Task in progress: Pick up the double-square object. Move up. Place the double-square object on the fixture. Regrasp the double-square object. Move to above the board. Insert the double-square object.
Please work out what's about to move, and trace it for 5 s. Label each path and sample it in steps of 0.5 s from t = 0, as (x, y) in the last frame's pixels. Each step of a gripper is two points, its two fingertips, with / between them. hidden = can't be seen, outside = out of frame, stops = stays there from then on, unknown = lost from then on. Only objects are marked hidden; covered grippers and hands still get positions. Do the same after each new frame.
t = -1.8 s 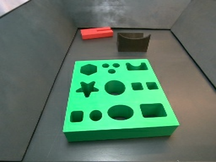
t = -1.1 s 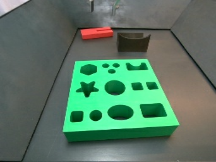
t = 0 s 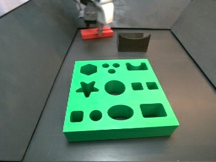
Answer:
red double-square object: (97, 33) (97, 33) (97, 33) (97, 34) (97, 34) (97, 31) (96, 22) (96, 13) (96, 5) hidden hidden
gripper: (101, 34)/(89, 28) (93, 39)/(83, 32) (96, 40)/(87, 33) (93, 39)/(89, 35) (93, 39)/(89, 35) (93, 35)/(89, 32) (93, 28)/(88, 25) (93, 19)/(88, 16) (92, 8)/(87, 6) outside outside

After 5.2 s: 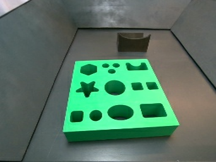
red double-square object: hidden hidden (121, 1) (126, 5) (133, 8) (135, 12) (135, 25) (134, 33) (134, 35) stops
gripper: outside outside outside (134, 6)/(122, 6) (141, 7)/(130, 7) (145, 7)/(133, 7) (142, 25)/(132, 24) (146, 35)/(127, 35) (151, 23)/(127, 23) (155, 5)/(129, 5) outside

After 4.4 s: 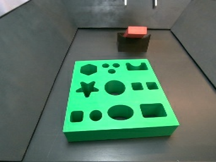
red double-square object: (134, 36) (134, 36) (134, 36) (134, 36) (134, 36) (134, 36) (134, 36) (134, 36) (134, 36) (134, 35) (135, 29)
gripper: (154, 7)/(129, 7) outside outside outside outside outside outside outside (152, 11)/(128, 10) (148, 29)/(127, 29) (142, 32)/(133, 32)

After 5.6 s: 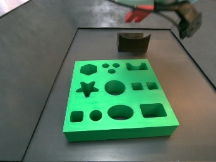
red double-square object: (141, 10) (139, 1) hidden hidden hidden (102, 2) (107, 3) (116, 4) (128, 8) (147, 16) (163, 30)
gripper: (148, 10)/(137, 10) outside outside outside outside outside outside outside outside outside (175, 15)/(155, 17)

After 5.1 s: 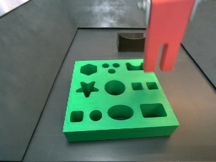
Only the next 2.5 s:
red double-square object: (166, 34) (160, 52) (153, 58) (149, 60) (149, 64) (150, 67)
green board with shaped holes: (117, 96) (117, 96) (117, 96) (115, 97) (115, 99) (114, 101)
gripper: (177, 20)/(156, 22) (172, 40)/(153, 43) (164, 48)/(146, 51) (155, 57)/(137, 60) (159, 61)/(139, 63) (158, 61)/(140, 63)

